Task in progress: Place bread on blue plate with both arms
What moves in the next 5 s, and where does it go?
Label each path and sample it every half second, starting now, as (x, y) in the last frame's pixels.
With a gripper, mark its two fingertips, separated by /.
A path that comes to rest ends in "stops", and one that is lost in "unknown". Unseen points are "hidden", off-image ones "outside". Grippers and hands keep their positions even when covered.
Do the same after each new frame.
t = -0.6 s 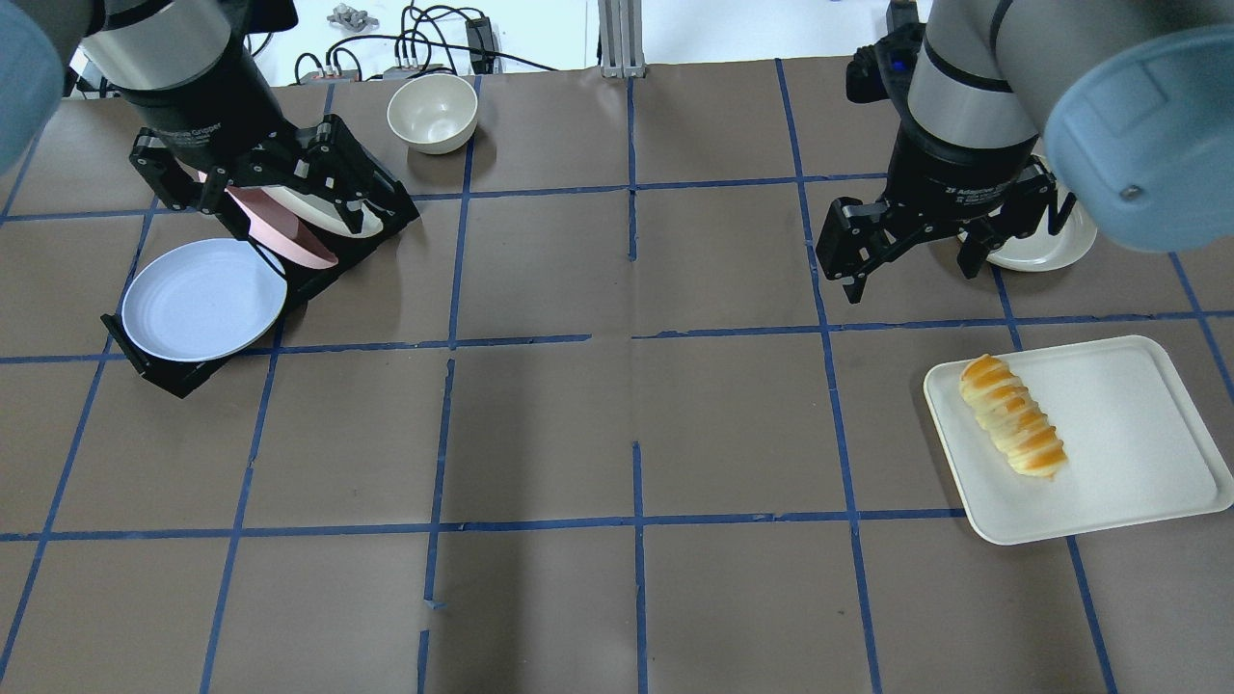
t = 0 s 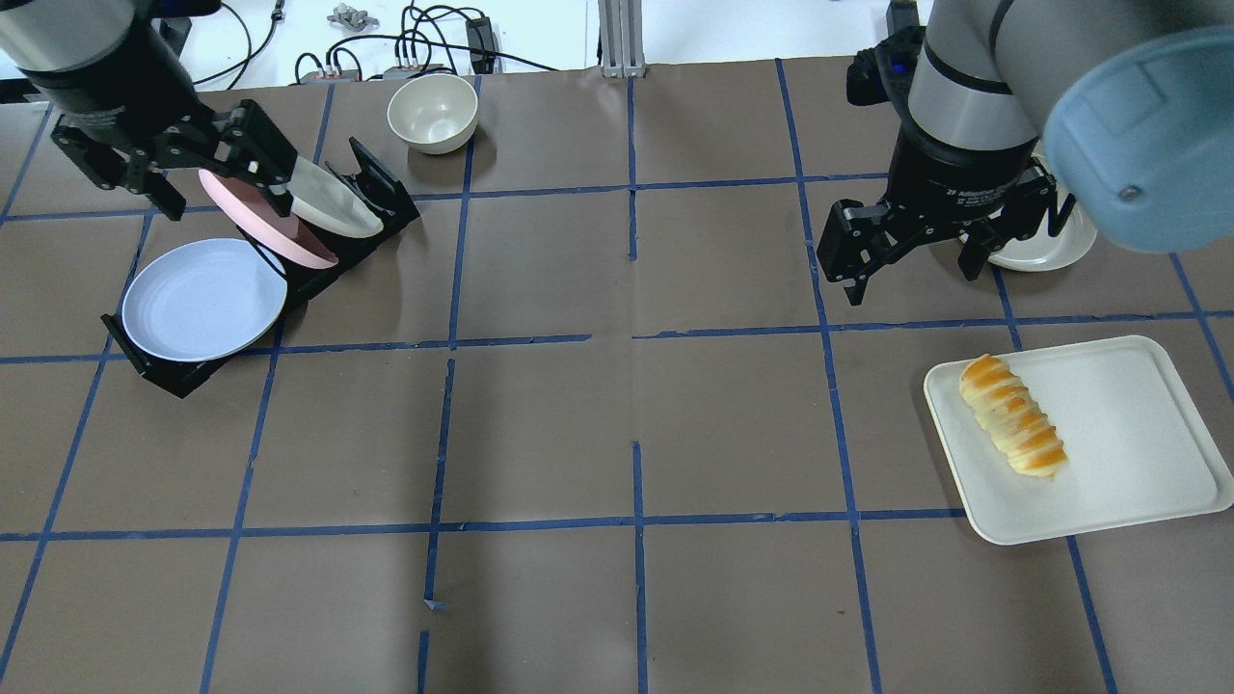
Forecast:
blue plate: (202, 301) (202, 301) (202, 301) (202, 301) (202, 301) (202, 301) (193, 300) (178, 298) (163, 296) (137, 300) (130, 308)
robot's left gripper: (183, 214)/(281, 210) (49, 230)/(133, 222) outside/(47, 252) (34, 273)/(88, 267) (102, 283)/(144, 274) (137, 295)/(174, 284) (158, 300)/(176, 295) (147, 282)/(153, 281) (125, 275)/(130, 274) (52, 275)/(58, 275) (54, 283)/(60, 283)
robot's right gripper: (856, 294)/(962, 273) (856, 294)/(962, 273) (857, 296)/(962, 276) (857, 298)/(962, 278) (858, 298)/(963, 278) (858, 298)/(963, 278) (858, 298)/(963, 277) (858, 298)/(963, 277) (858, 298)/(964, 277) (872, 301)/(975, 271) (927, 328)/(1015, 294)

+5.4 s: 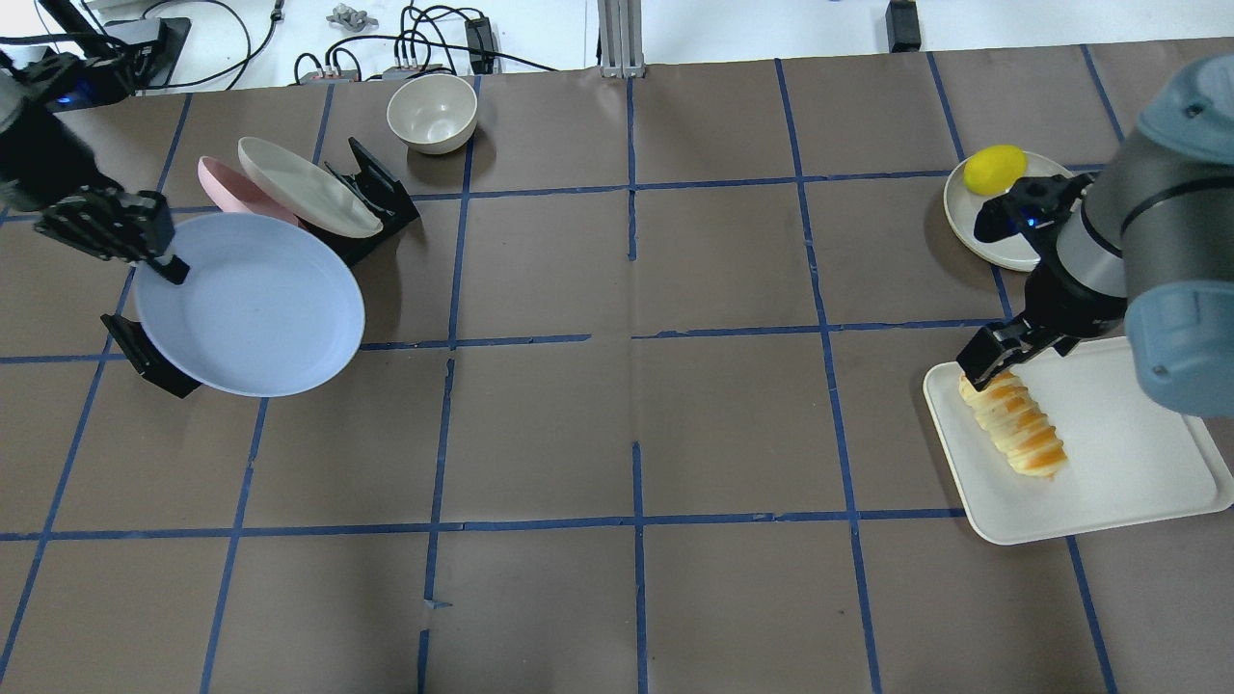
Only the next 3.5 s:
blue plate: (249, 305) (452, 284) (564, 299) (620, 321) (636, 333) stops
golden bread roll: (1012, 414) (1012, 414) (1006, 416) (980, 397) (866, 330) (724, 282) (666, 316) (645, 329)
robot's left gripper: (179, 277)/(186, 277) (384, 265)/(391, 264) (529, 273)/(536, 272) (559, 305)/(565, 304) (568, 314)/(577, 313) (512, 283)/(568, 270) (379, 254)/(456, 245) (280, 232)/(375, 230)
robot's right gripper: (975, 378)/(1053, 347) (977, 416)/(1037, 382) (977, 429)/(1033, 400) (975, 393)/(993, 386) (864, 319)/(870, 317) (724, 258)/(731, 257) (659, 291)/(666, 289) (640, 297)/(701, 287)

